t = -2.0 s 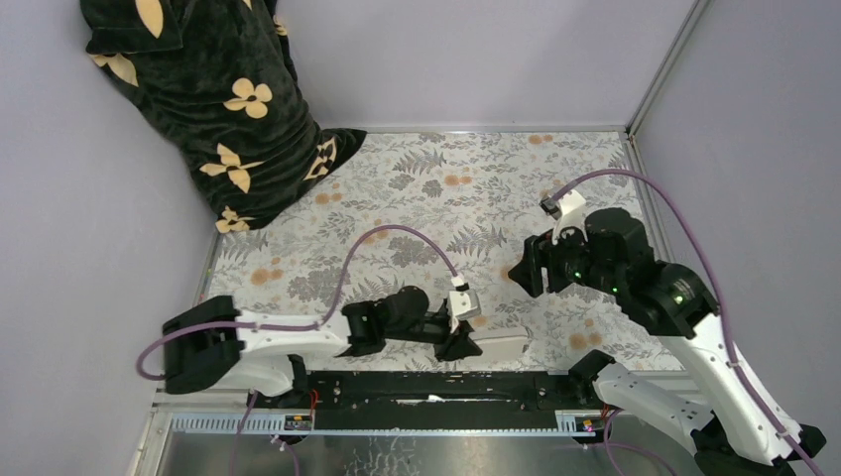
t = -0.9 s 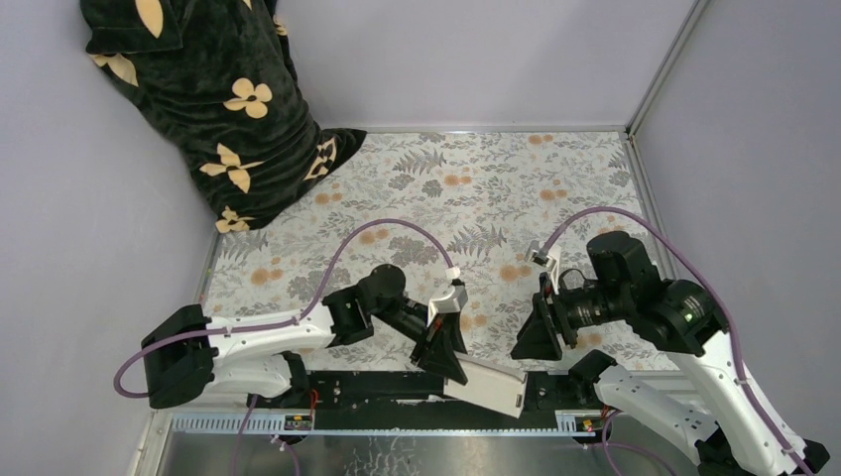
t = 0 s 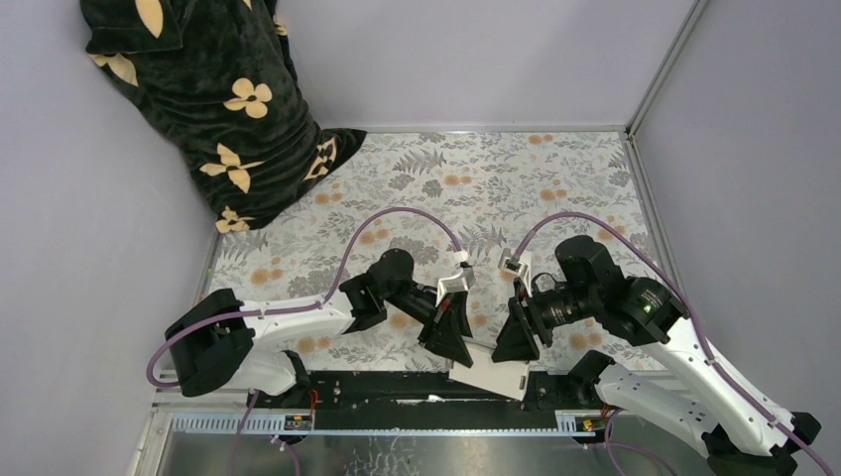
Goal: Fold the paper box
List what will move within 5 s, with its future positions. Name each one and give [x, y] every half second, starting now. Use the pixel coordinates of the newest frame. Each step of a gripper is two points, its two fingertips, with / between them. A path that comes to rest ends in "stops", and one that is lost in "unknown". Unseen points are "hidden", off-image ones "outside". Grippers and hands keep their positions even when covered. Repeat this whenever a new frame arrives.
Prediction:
white paper box: [489, 371] [488, 366] [487, 365] [486, 363] [484, 357] [487, 339] [470, 320] [455, 314] [452, 319] [451, 326] [451, 332]
robot's left gripper: [480, 356]/[476, 362] [480, 352]/[476, 358] [479, 352]/[476, 358] [478, 346]/[475, 353] [478, 319]/[473, 336] [462, 291]/[463, 294] [426, 270]/[429, 271] [404, 292]/[415, 298] [409, 302]/[418, 307] [416, 292]/[423, 298] [423, 304]/[431, 313]
robot's right gripper: [491, 356]/[495, 341] [491, 356]/[493, 348] [490, 356]/[493, 349] [488, 353]/[491, 346] [485, 347]/[488, 340] [488, 335]/[493, 329] [470, 319]/[478, 313] [458, 317]/[464, 310] [456, 318]/[462, 311] [454, 325]/[460, 317] [455, 333]/[461, 325]

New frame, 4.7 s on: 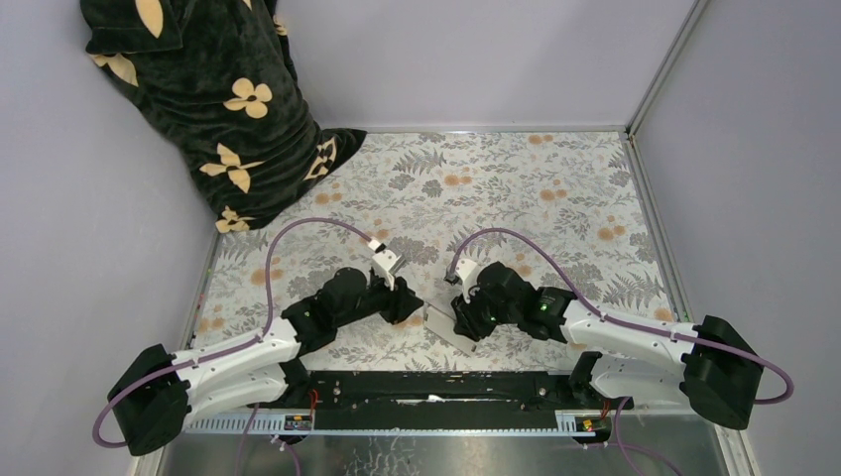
robot's left gripper: [418, 295]/[425, 301] [424, 305]/[432, 315] [423, 306]/[431, 314] [428, 307]/[433, 313] [431, 308]/[434, 311] [434, 305]/[436, 307] [434, 307]/[437, 309] [428, 307]/[435, 314] stops

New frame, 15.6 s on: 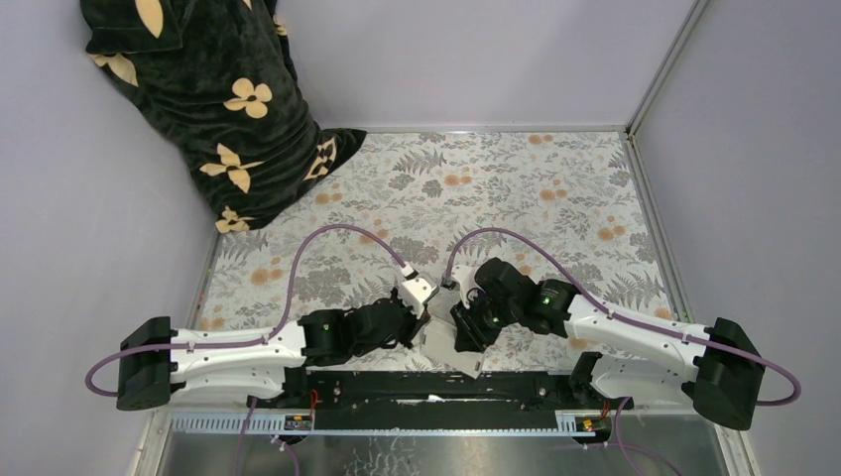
white paper box: [453, 346] [451, 339] [447, 330] [444, 322] [444, 324] [443, 326] [443, 326] [443, 326] [443, 326] [445, 328] [450, 331]
robot's left gripper: [431, 318]/[431, 318] [431, 312]/[431, 312] [430, 304]/[430, 304] [430, 300]/[430, 300] [425, 300]/[425, 300] [425, 302]/[425, 302] [425, 303]/[425, 303] [428, 304]/[428, 304] [428, 304]/[428, 304] [431, 306]/[431, 306] [435, 307]/[435, 307]
robot's right gripper: [456, 347]/[461, 340] [455, 340]/[460, 333] [451, 332]/[457, 324] [448, 326]/[454, 319] [447, 329]/[453, 321] [446, 333]/[452, 325] [447, 334]/[452, 326] [447, 334]/[453, 326] [447, 334]/[453, 326] [449, 334]/[455, 327] [454, 336]/[460, 329]

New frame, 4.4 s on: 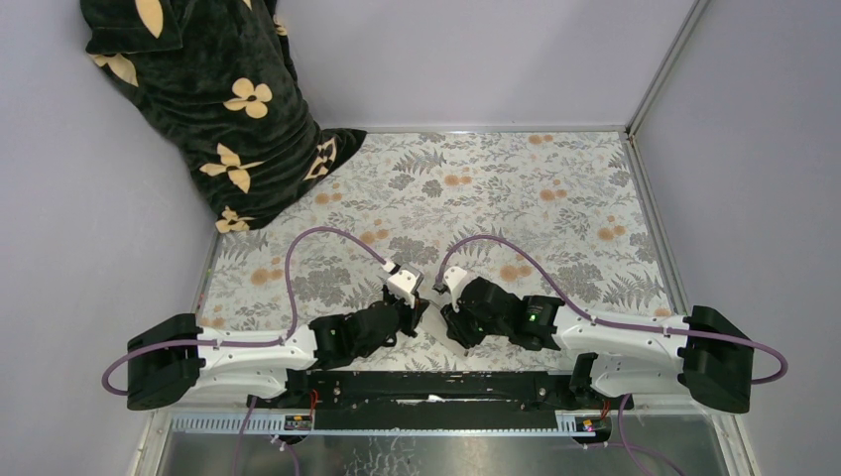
white paper box: [444, 327] [449, 331] stops
robot's left gripper: [430, 305]/[430, 305] [435, 308]/[435, 308] [434, 308]/[434, 308] [438, 306]/[438, 306] [442, 304]/[442, 304] [445, 303]/[445, 303] [447, 303]/[447, 303] [448, 302]/[448, 302] [448, 302]/[448, 302] [444, 307]/[444, 307] [440, 309]/[440, 309]
robot's right gripper: [448, 334]/[455, 326] [454, 337]/[460, 329] [455, 336]/[461, 328] [458, 334]/[465, 327] [461, 333]/[469, 324] [455, 332]/[469, 317] [452, 326]/[464, 313] [454, 324]/[463, 314] [454, 322]/[462, 315] [451, 323]/[457, 317] [447, 325]/[453, 319]

